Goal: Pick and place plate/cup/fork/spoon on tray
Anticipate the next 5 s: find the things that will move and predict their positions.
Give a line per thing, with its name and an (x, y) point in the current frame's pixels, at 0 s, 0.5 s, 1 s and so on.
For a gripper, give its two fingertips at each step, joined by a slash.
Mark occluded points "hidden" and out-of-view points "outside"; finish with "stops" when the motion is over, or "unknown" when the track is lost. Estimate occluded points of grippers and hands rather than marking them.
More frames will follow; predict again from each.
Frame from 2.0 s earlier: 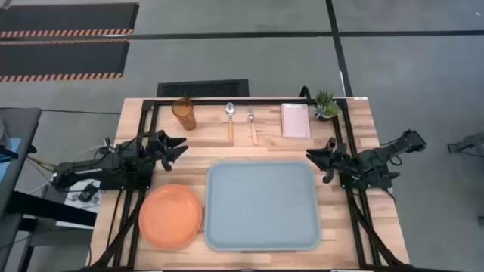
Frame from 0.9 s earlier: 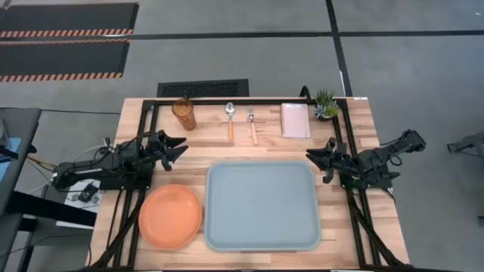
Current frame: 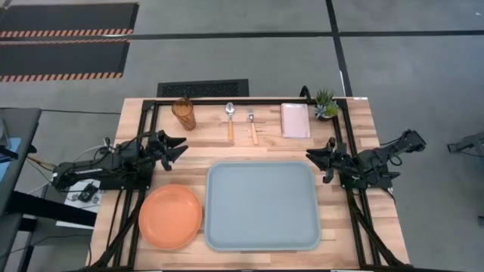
robot's left gripper: (186, 139)/(188, 146) (184, 135)/(185, 138) (182, 132)/(183, 134) (176, 128)/(171, 130) (164, 112)/(156, 116) (193, 111)/(195, 116) (190, 120)/(195, 126) (166, 112)/(177, 113) (170, 107)/(183, 111) (166, 98)/(180, 101) (169, 100)/(182, 103)
robot's right gripper: (306, 155)/(306, 150) (306, 155)/(306, 150) (307, 151)/(307, 149) (315, 133)/(315, 131) (326, 118)/(326, 115) (303, 115)/(312, 109) (269, 136)/(278, 130) (240, 144)/(247, 137) (249, 133)/(256, 126) stops

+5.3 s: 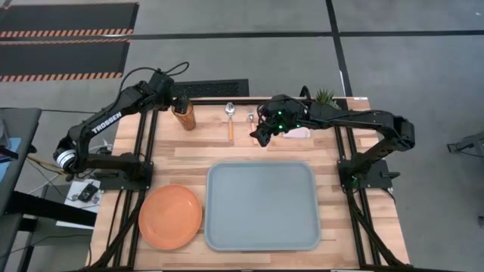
amber plastic cup: (184, 114) (184, 114) (184, 114) (185, 115) (191, 114) (200, 111) (209, 112) (213, 115) (216, 119) (220, 122) (223, 126)
robot's left gripper: (168, 101)/(181, 104) (170, 109)/(181, 112) (172, 108)/(179, 110) (173, 108)/(175, 109) (181, 106)/(181, 106) (188, 104)/(188, 104) (200, 104)/(200, 104) (204, 108)/(204, 108) (210, 111)/(210, 111) (216, 113)/(216, 113) (221, 113)/(221, 114)
robot's right gripper: (249, 135)/(256, 127) (249, 136)/(256, 128) (248, 139)/(255, 131) (248, 139)/(255, 131) (247, 135)/(254, 127) (241, 117)/(249, 109) (226, 112)/(234, 104) (217, 117)/(226, 108) (221, 122)/(229, 111) (225, 124)/(232, 113) (231, 119)/(231, 119)

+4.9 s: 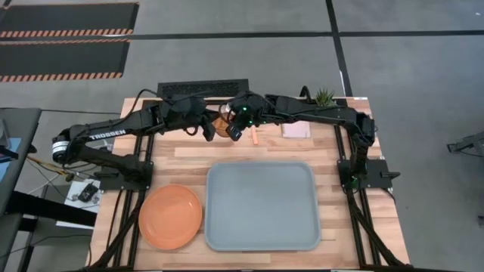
amber plastic cup: (222, 125) (225, 131) (245, 138) (279, 147) (304, 160) (304, 167) stops
robot's left gripper: (221, 113)/(221, 113) (217, 108)/(217, 109) (193, 108)/(199, 114) (193, 112)/(199, 118) (193, 112)/(199, 118) (193, 112)/(199, 118) (193, 112)/(199, 117) (195, 119)/(200, 125) (181, 142)/(185, 149) (171, 165)/(175, 173) (170, 177)/(173, 184)
robot's right gripper: (229, 120)/(232, 117) (234, 123)/(234, 122) (250, 128)/(250, 128) (285, 136)/(285, 136) (310, 151)/(311, 151) (309, 159)/(309, 159) (308, 160)/(309, 158) (303, 161)/(309, 155) (299, 157)/(306, 148) (300, 163)/(306, 152) (300, 164)/(306, 153)

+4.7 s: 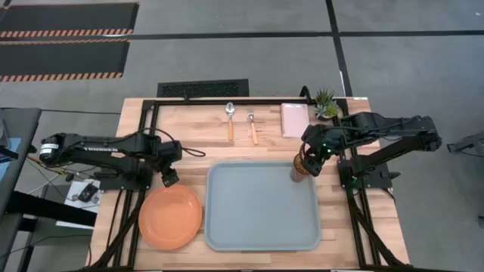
amber plastic cup: (303, 168) (303, 168) (303, 168) (303, 168) (308, 167) (321, 166) (328, 165) stops
orange plate: (170, 216) (171, 214) (171, 212) (173, 208) (181, 202) (193, 193) (206, 168) (218, 146) (224, 141) (236, 142) (268, 167)
blue-grey tray: (262, 206) (262, 206) (262, 206) (262, 206) (268, 205) (280, 203) (287, 202) stops
robot's left gripper: (171, 171)/(175, 178) (170, 176)/(173, 183) (173, 180)/(175, 185) (174, 178)/(179, 187) (173, 179)/(173, 180) (175, 181)/(175, 181) (181, 156)/(181, 156) (191, 142)/(191, 142) (198, 137)/(198, 137) (201, 135)/(201, 135) (205, 137)/(210, 142)
robot's right gripper: (300, 164)/(306, 153) (300, 163)/(306, 153) (300, 164)/(305, 153) (300, 164)/(305, 153) (299, 164)/(304, 153) (294, 159)/(300, 148) (266, 153)/(272, 142) (249, 137)/(257, 128) (251, 135)/(258, 126) (256, 129)/(256, 128) (288, 146)/(288, 146)

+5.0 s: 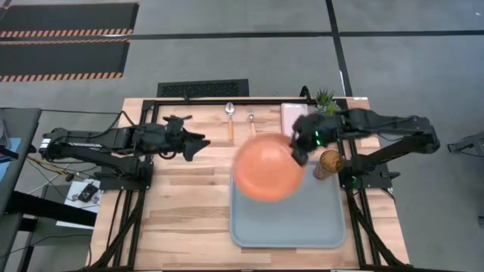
orange plate: (268, 167) (283, 187) (298, 207) (302, 212) stops
robot's left gripper: (205, 137)/(210, 142) (201, 132)/(206, 137) (200, 133)/(205, 139) (200, 133)/(205, 139) (199, 133)/(205, 139) (199, 134)/(205, 139) (199, 134)/(205, 139) (199, 134)/(205, 139) (199, 128)/(206, 131) stops
robot's right gripper: (288, 146)/(288, 146) (292, 171)/(292, 171) (289, 185)/(289, 185) (293, 190)/(292, 189) (291, 191)/(289, 190) (289, 192)/(287, 190) (289, 192)/(286, 187) (286, 192)/(282, 186) (263, 158)/(264, 148) (255, 132)/(263, 127) (257, 129)/(266, 125)

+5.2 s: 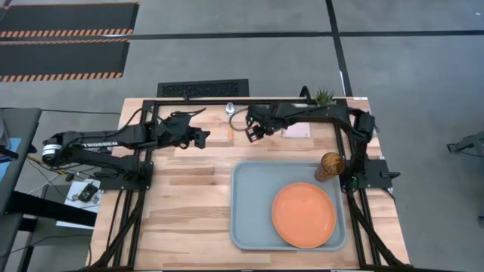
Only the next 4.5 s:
fork with orange handle: (253, 127) (253, 127) (254, 128) (256, 131) (259, 143) (262, 172) (257, 206) stops
robot's right gripper: (256, 134)/(265, 130) (249, 140)/(258, 136) (253, 142)/(255, 141) (257, 140)/(259, 140) (261, 158)/(264, 158) (263, 201)/(265, 201) (256, 222)/(259, 222) stops

